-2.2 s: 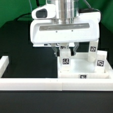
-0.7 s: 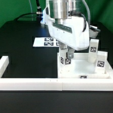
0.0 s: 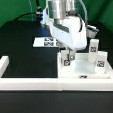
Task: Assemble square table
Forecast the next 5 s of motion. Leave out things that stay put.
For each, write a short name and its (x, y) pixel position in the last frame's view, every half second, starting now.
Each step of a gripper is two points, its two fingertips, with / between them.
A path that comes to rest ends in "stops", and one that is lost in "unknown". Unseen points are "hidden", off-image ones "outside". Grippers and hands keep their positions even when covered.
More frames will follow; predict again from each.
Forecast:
gripper: (63, 53)/(71, 59) (56, 54)/(74, 57) (55, 56)/(76, 56) (55, 58)/(75, 55) (59, 57)/(70, 56) (60, 57)/(69, 56) (62, 56)/(70, 58) (64, 56)/(69, 58) (65, 56)/(70, 59) (60, 55)/(78, 59) (58, 58)/(78, 59)

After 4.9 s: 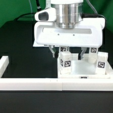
gripper: (58, 57)/(78, 59) (57, 59)/(78, 58) (62, 59)/(71, 58) (62, 59)/(71, 59) (65, 59)/(72, 60) (68, 59)/(72, 61) (65, 57)/(76, 63) (60, 59)/(79, 61) (58, 60)/(79, 60) (58, 61)/(77, 59) (63, 61)/(71, 60)

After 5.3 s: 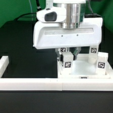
white table leg: (67, 63) (66, 64) (65, 64) (65, 63) (66, 63) (66, 63) (66, 63) (66, 63) (65, 63) (64, 64) (63, 64)
gripper: (63, 60)/(71, 60) (62, 60)/(71, 61) (62, 59)/(69, 62) (62, 59)/(69, 62) (58, 58)/(73, 63) (54, 59)/(75, 62) (54, 60)/(74, 60) (54, 62)/(72, 59) (59, 61)/(67, 60) (59, 61)/(68, 60) (59, 60)/(68, 61)

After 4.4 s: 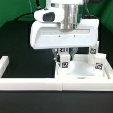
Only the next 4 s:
white table leg: (64, 64) (64, 64) (62, 63) stops
gripper: (59, 61)/(68, 60) (59, 60)/(69, 61) (58, 60)/(67, 61) (58, 59)/(65, 61) (54, 58)/(69, 63) (52, 58)/(71, 63) (51, 60)/(72, 61) (52, 61)/(72, 60) (52, 62)/(70, 59)

